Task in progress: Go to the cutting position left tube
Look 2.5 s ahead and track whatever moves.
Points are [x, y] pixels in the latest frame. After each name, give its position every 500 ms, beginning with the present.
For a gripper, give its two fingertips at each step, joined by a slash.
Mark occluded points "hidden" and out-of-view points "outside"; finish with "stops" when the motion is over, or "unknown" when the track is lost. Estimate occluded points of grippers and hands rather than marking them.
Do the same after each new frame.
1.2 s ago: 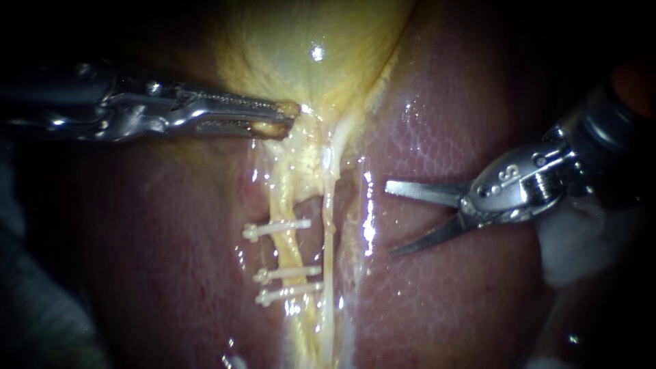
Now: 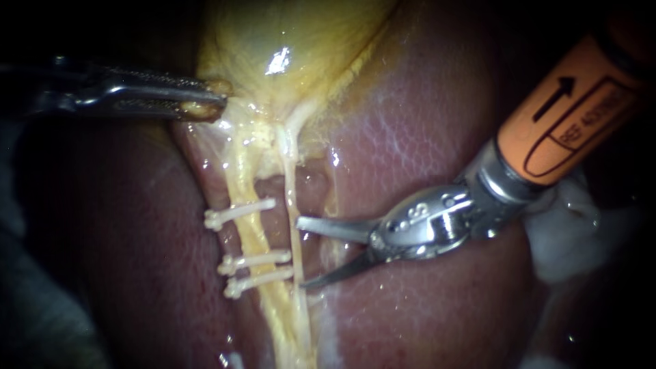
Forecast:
right gripper: [298, 222]/[301, 287] [272, 223]/[275, 280] [260, 215]/[256, 266] [230, 220]/[230, 271] [199, 225]/[204, 275] [168, 231]/[177, 280]

